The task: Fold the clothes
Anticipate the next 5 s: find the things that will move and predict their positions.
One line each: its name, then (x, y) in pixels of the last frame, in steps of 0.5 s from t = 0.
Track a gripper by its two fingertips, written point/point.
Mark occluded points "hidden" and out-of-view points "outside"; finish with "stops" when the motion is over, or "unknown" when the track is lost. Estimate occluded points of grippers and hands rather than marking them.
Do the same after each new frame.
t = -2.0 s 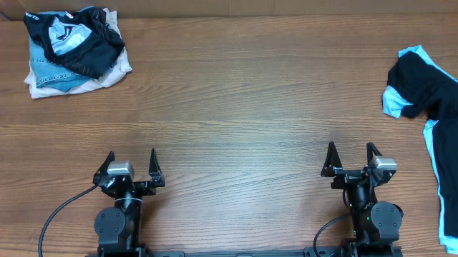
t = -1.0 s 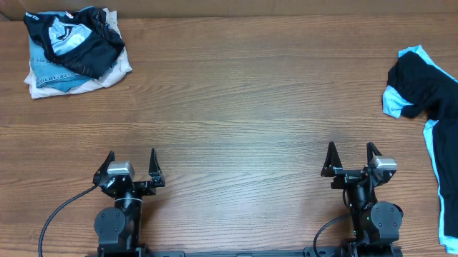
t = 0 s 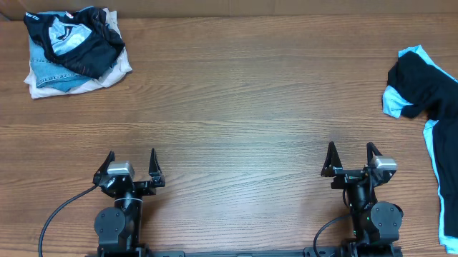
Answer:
robot's right gripper: (330, 144)/(367, 144) (330, 144)/(367, 144) (330, 144)/(367, 144) (330, 144)/(367, 144) (330, 144)/(367, 144) (330, 144)/(367, 144) (314, 151)/(345, 138) (323, 148)/(359, 129) (370, 70)/(411, 80) (391, 65)/(426, 79) (387, 80)/(421, 83)

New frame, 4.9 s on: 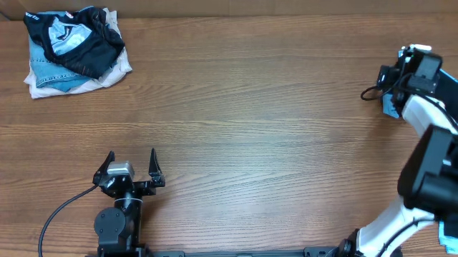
black t-shirt: (439, 127) (439, 127) (439, 127) (439, 127) (440, 123) (443, 120) (432, 114) (354, 114) (292, 121) (246, 134) (237, 137)
robot's right gripper: (387, 76)/(423, 81) (390, 78)/(418, 79) (395, 79)/(407, 79) (402, 78)/(402, 78) (425, 56)/(425, 56) outside outside (323, 18)/(324, 18) (188, 82)/(188, 82) (147, 107)/(157, 107) (257, 52)/(278, 59)

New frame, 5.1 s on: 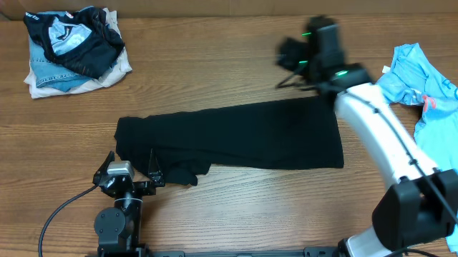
light blue t-shirt: (432, 124) (432, 124) (433, 124) (436, 125) (440, 126) stops
robot's right gripper: (289, 52)/(308, 61) (383, 79)/(383, 79) (370, 92)/(370, 92) (376, 92)/(376, 92) (415, 98)/(415, 98) (436, 87)/(445, 94) (455, 25)/outside (395, 5)/(416, 29) (317, 39)/(345, 53) (281, 67)/(312, 79) (270, 75)/(302, 88)

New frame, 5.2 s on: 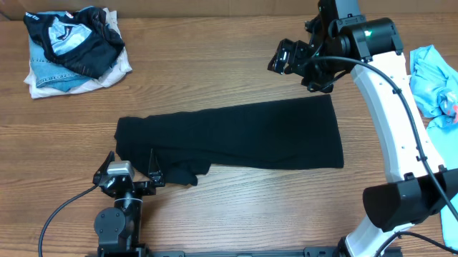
robot's left gripper: (113, 153)/(151, 149) (114, 153)/(151, 149) (136, 152)/(165, 150) (134, 155)/(168, 154) (137, 160)/(173, 154) (161, 167)/(197, 165) (158, 183)/(193, 174) (161, 184)/(194, 174) (176, 181)/(178, 180) (169, 165)/(169, 165) (165, 136)/(168, 135)
robot's right gripper: (269, 70)/(302, 83) (270, 87)/(303, 98) (263, 93)/(294, 104) (262, 90)/(293, 101) (263, 89)/(294, 100) (265, 89)/(296, 100) (265, 87)/(297, 97) (268, 88)/(300, 98) (268, 88)/(300, 98) (269, 92)/(302, 102) (270, 108)/(303, 118)

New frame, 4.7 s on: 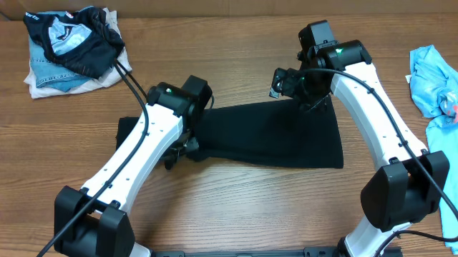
robot's left gripper: (167, 153)/(167, 153) (162, 133)/(164, 132) (160, 133)/(161, 132) (159, 133)/(161, 132) (159, 133)/(161, 132) (159, 133)/(161, 133) (159, 135)/(161, 134) (158, 135)/(161, 134) (159, 134)/(161, 133) (159, 134)/(161, 134) (158, 137)/(158, 137)
robot's right gripper: (271, 98)/(304, 108) (268, 120)/(300, 131) (278, 139)/(308, 154) (299, 142)/(328, 160) (300, 151)/(324, 167) (311, 163)/(311, 163) (312, 161)/(314, 162) (331, 159)/(344, 169) (327, 157)/(342, 170) (326, 159)/(338, 169) (331, 170)/(331, 170)

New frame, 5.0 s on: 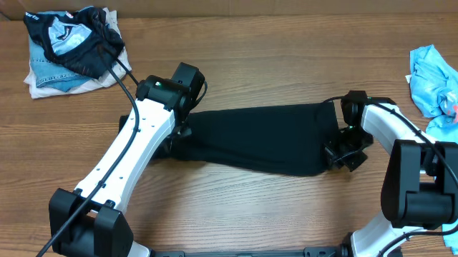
black t-shirt: (236, 138) (242, 144) (247, 149) (250, 151) (250, 149) (249, 147) (251, 128) (251, 121) stops
robot's left gripper: (158, 137)/(158, 137) (148, 136)/(148, 136) (126, 142)/(126, 142) (105, 126)/(105, 126) (111, 111)/(111, 111) (108, 113)/(108, 113) (143, 43)/(143, 43) (140, 41)/(173, 31) (133, 67)/(172, 64) (130, 122)/(170, 113) (138, 163)/(174, 154)
robot's right gripper: (331, 170)/(331, 170) (345, 144)/(345, 144) (361, 138)/(361, 138) (391, 103)/(392, 103) (376, 95)/(376, 95) (380, 95)/(380, 96) (366, 54)/(367, 54) (335, 38)/(357, 62) (334, 66)/(361, 89) (338, 104)/(369, 126) (346, 112)/(378, 134)

